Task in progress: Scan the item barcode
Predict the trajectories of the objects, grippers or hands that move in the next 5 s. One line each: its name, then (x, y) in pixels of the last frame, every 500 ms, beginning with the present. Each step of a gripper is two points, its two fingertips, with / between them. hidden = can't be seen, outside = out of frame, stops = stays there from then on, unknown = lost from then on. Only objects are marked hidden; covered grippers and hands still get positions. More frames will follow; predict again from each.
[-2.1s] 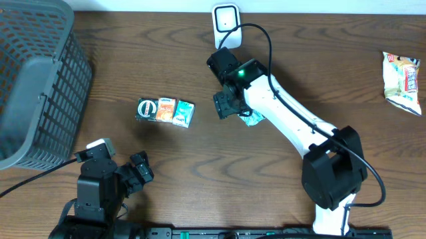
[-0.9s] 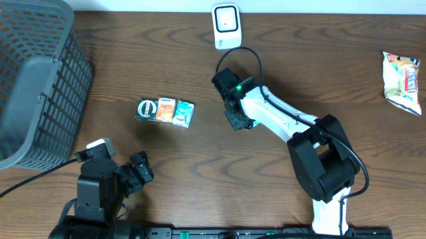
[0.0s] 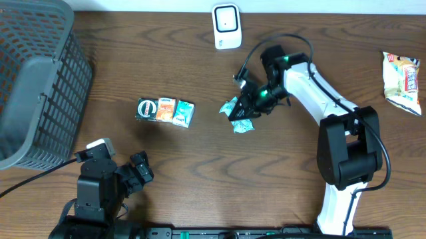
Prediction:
light teal wipes packet: (237, 116) (237, 116) (237, 116) (237, 116) (237, 116) hidden (237, 114) (239, 117) (238, 136) (248, 133) (250, 133)
robot's right gripper: (230, 119)/(230, 119) (242, 127)/(243, 128) (249, 116)/(262, 116) (224, 119)/(252, 107) (225, 124)/(244, 112) (235, 128)/(244, 122) (239, 123)/(239, 123) (243, 121)/(243, 121) (242, 143)/(242, 144) (264, 125)/(284, 131) (251, 122)/(268, 120)

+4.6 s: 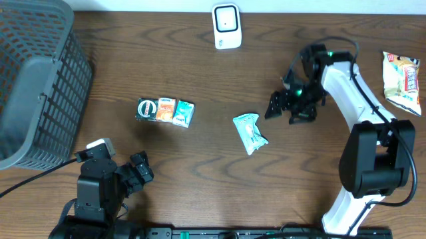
light teal wipes packet: (250, 133) (250, 133) (250, 133) (250, 133) (248, 134) (257, 128) (259, 116) (264, 116) (263, 124) (262, 132) (263, 133)
robot's right gripper: (267, 118)/(288, 123) (248, 124)/(265, 120) (237, 128)/(255, 121) (246, 121)/(266, 118) (243, 136)/(251, 135) (257, 126)/(257, 126) (264, 110)/(264, 109) (275, 122)/(278, 121) (265, 137)/(272, 133) (244, 149)/(259, 140) (225, 165)/(252, 149)

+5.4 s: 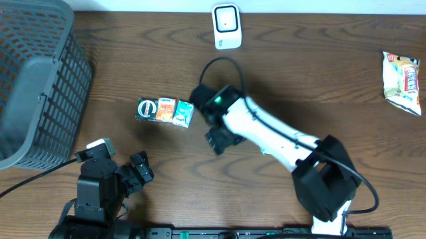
light teal wipes packet: (264, 138) (264, 138) (264, 138) (264, 139) (263, 141) (264, 139) (264, 139) (260, 139) (253, 136) (244, 135) (240, 133)
robot's right gripper: (224, 146)/(249, 133) (255, 124)/(261, 123) (267, 128)/(267, 128) (267, 130)/(267, 130) (253, 145)/(253, 145) (249, 145)/(249, 145) (271, 123)/(271, 123) (262, 135)/(262, 135) (258, 134)/(258, 134) (233, 132)/(233, 132) (240, 142)/(241, 142)

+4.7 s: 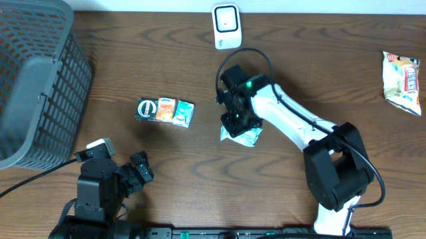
robot's right gripper: (233, 132)/(233, 132) (239, 153)/(239, 153) (250, 143)/(251, 143) (256, 112)/(262, 112) (255, 141)/(268, 140) (253, 131)/(267, 130) (257, 123)/(257, 123) (261, 130)/(261, 130) (256, 123)/(256, 123) (250, 119)/(252, 119) (253, 116)/(270, 115)

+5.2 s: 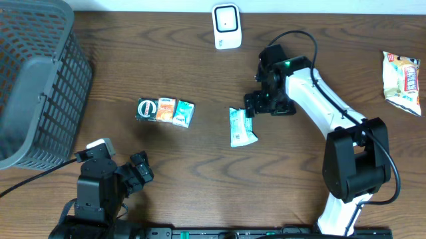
light teal wipes packet: (242, 127) (242, 127) (242, 127) (244, 124) (246, 97) (243, 92) (254, 91) (272, 98) (269, 111) (272, 112) (275, 114)
robot's right gripper: (247, 115)/(276, 114) (237, 117)/(258, 118) (237, 124)/(249, 124) (242, 125)/(242, 125) (247, 85)/(247, 85) (240, 88)/(240, 88) (254, 89)/(254, 89) (280, 103)/(280, 103) (274, 114)/(277, 113) (226, 131)/(241, 122) (266, 107)/(288, 102)

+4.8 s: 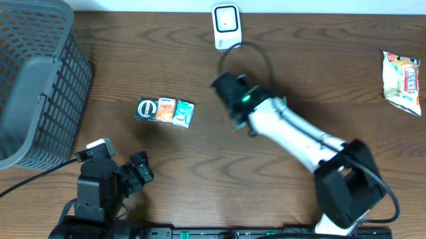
light teal wipes packet: (274, 113) (276, 115) (277, 117) (278, 119) (276, 118) (275, 118) (273, 118) (273, 118) hidden (255, 118) (255, 120)
robot's right gripper: (247, 113)/(266, 106) (278, 101)/(300, 100) (279, 117)/(291, 116) (281, 117)/(281, 117) (269, 113)/(284, 110) (274, 107)/(297, 107) (268, 113)/(277, 113) (276, 107)/(276, 107) (270, 100)/(270, 100) (235, 132)/(242, 126) (240, 102)/(259, 96)

